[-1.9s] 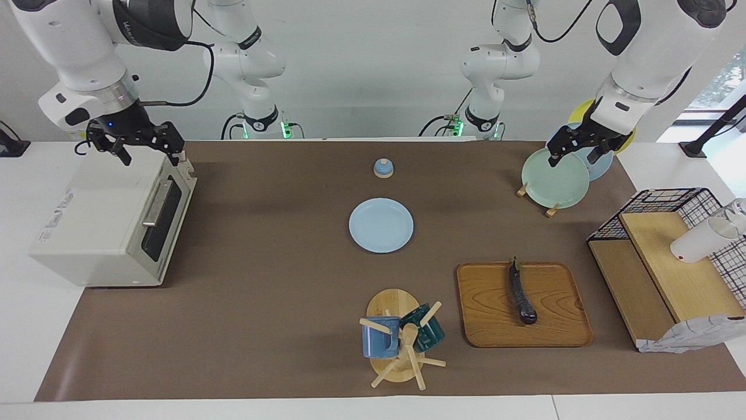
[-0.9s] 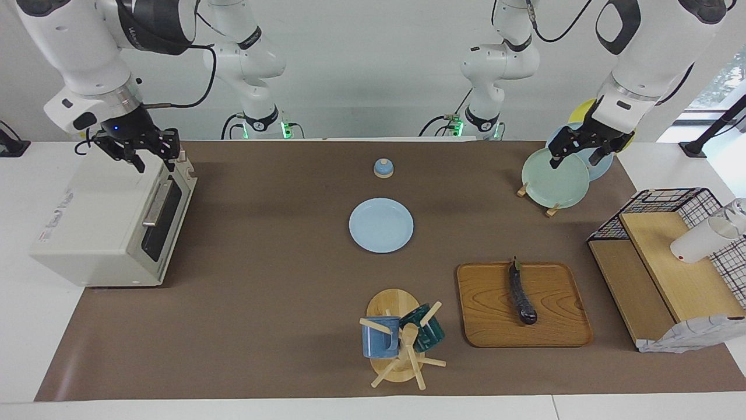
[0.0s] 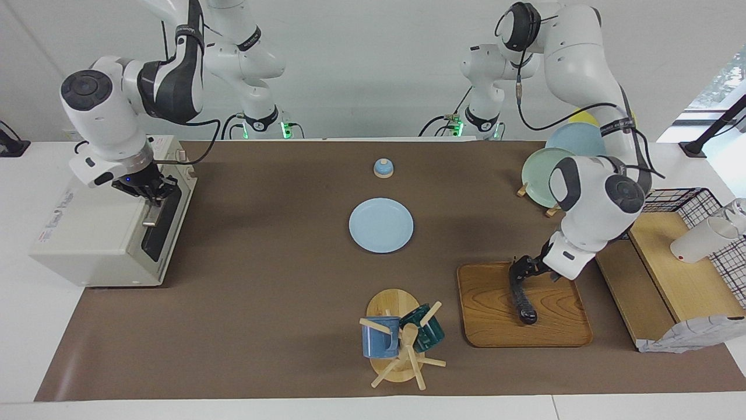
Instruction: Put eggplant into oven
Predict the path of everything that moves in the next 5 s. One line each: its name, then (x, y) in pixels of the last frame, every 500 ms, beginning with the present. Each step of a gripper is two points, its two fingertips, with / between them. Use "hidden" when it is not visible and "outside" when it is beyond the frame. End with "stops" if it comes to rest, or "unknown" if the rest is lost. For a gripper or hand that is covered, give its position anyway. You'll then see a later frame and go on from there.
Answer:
dark purple eggplant: (520, 294) (520, 294) (520, 293) (520, 291) (515, 254) (435, 221) (396, 217) (382, 220) stops
oven door with glass window: (162, 218) (163, 218) (179, 223) (195, 230) (202, 235) stops
robot's left gripper: (522, 280)/(554, 278) (506, 296)/(539, 297) (507, 296)/(533, 297) (515, 293)/(525, 294) (508, 256)/(519, 256) (431, 219)/(442, 218) (374, 217)/(383, 217) (372, 223)/(390, 223) (402, 228)/(434, 228) (489, 245)/(523, 245) (523, 243)/(556, 242)
robot's right gripper: (156, 202)/(156, 203) (163, 206)/(163, 206) (195, 214)/(196, 214) (227, 231)/(227, 231) (235, 242)/(236, 242) (245, 234)/(245, 234) (238, 226)/(244, 226) (238, 226)/(251, 225) (287, 219)/(307, 218) (357, 212)/(383, 212) (409, 223)/(428, 222)

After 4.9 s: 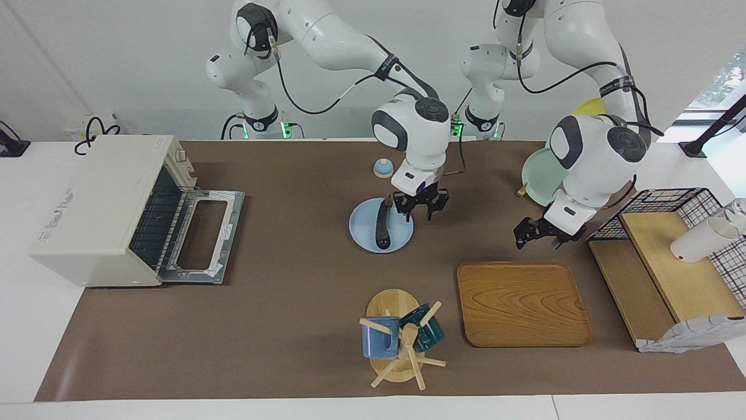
dark purple eggplant: (382, 223) (382, 223) (382, 223) (365, 224) (329, 224) (228, 215) (177, 219) (160, 224) stops
light blue plate: (381, 225) (381, 225) (381, 225) (364, 226) (328, 226) (228, 215) (179, 219) (164, 224) stops
robot's left gripper: (522, 246)/(556, 246) (537, 217)/(573, 217) (554, 173)/(592, 173) (551, 174)/(588, 174) (556, 168)/(595, 168) (555, 169)/(594, 169) (561, 169)/(600, 168) stops
robot's right gripper: (408, 221)/(428, 220) (406, 226)/(424, 224) (403, 227)/(416, 226) (398, 224)/(400, 224) (356, 226)/(357, 226) (264, 211)/(265, 211) (207, 210)/(208, 210) (192, 218)/(193, 218) (191, 218)/(198, 218) (213, 216)/(224, 215) (241, 235)/(242, 235)

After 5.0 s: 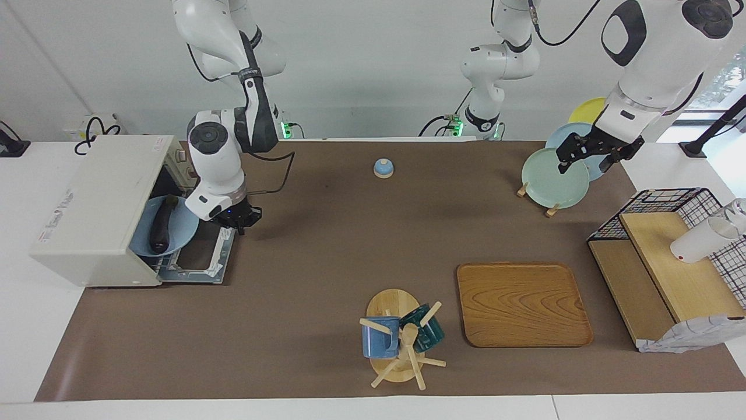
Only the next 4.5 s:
light blue plate: (163, 226) (163, 226) (163, 226) (160, 224) (142, 226) (135, 226) stops
oven door with glass window: (203, 236) (203, 236) (203, 236) (201, 232) (175, 222) (163, 218) stops
robot's right gripper: (241, 235)/(242, 235) (242, 238)/(242, 238) (236, 238)/(237, 238) (231, 231)/(231, 231) (196, 213)/(197, 213) (157, 200)/(158, 200) (131, 167)/(158, 163) (136, 166)/(179, 162) (142, 162)/(184, 160) (142, 160)/(185, 160)

